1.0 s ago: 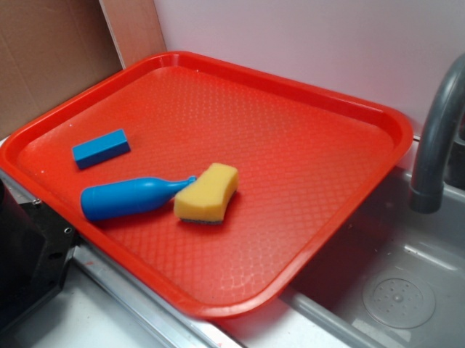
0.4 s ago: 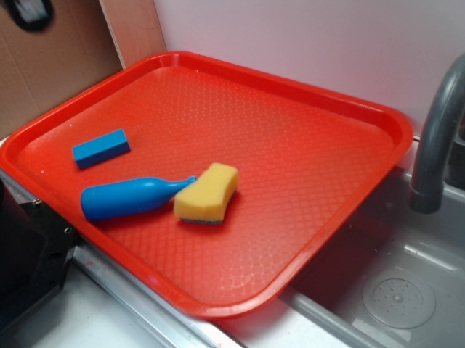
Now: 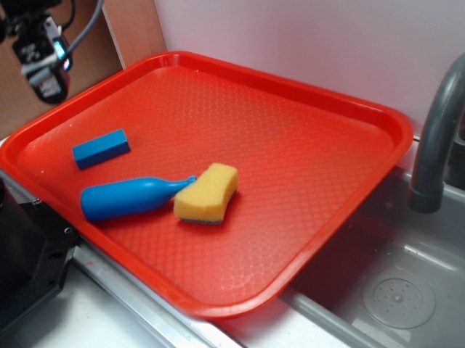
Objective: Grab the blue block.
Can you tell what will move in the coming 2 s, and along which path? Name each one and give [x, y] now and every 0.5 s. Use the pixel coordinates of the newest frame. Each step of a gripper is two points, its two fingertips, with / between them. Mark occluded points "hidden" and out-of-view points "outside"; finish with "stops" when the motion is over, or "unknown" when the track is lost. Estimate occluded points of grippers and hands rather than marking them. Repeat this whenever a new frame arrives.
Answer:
blue rectangular block: [101, 149] [101, 149] [101, 149] [97, 140] [69, 96]
robot's right gripper: [71, 67]/[72, 90] [81, 97]/[84, 127] [99, 124]/[106, 154] [106, 143]/[112, 164] [75, 97]/[83, 115]

